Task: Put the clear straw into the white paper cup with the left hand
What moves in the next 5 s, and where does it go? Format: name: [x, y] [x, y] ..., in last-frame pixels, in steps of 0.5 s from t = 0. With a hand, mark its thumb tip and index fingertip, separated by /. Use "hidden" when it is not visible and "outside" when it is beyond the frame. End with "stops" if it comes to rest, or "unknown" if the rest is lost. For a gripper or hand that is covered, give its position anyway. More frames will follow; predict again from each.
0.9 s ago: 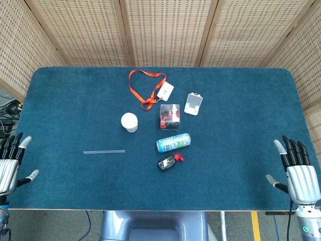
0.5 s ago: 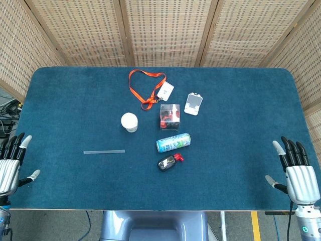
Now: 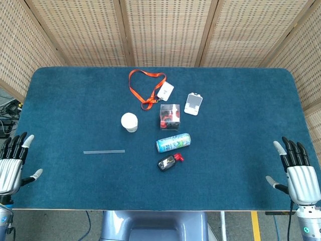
clear straw: [104, 152] [104, 152] [104, 152] [104, 152] [104, 152] [105, 152] [105, 152] [110, 139] [122, 118] [137, 111] [139, 114]
left robot hand: [42, 170]/[33, 136] [61, 159]/[61, 144] [86, 151]/[87, 143] [98, 153]/[99, 147] [101, 154]/[102, 149] [104, 154]/[104, 150] [104, 153]/[104, 150] [110, 140]/[109, 137] [125, 118]/[123, 116] [139, 111]/[137, 109] [141, 115]/[139, 113]
right robot hand: [266, 177]/[274, 142] [269, 176]/[278, 141] [270, 177]/[281, 141] [272, 176]/[284, 140] [272, 176]/[285, 140] [272, 176]/[284, 140] [272, 176]/[285, 140] [275, 175]/[289, 139] [278, 173]/[294, 137] stops

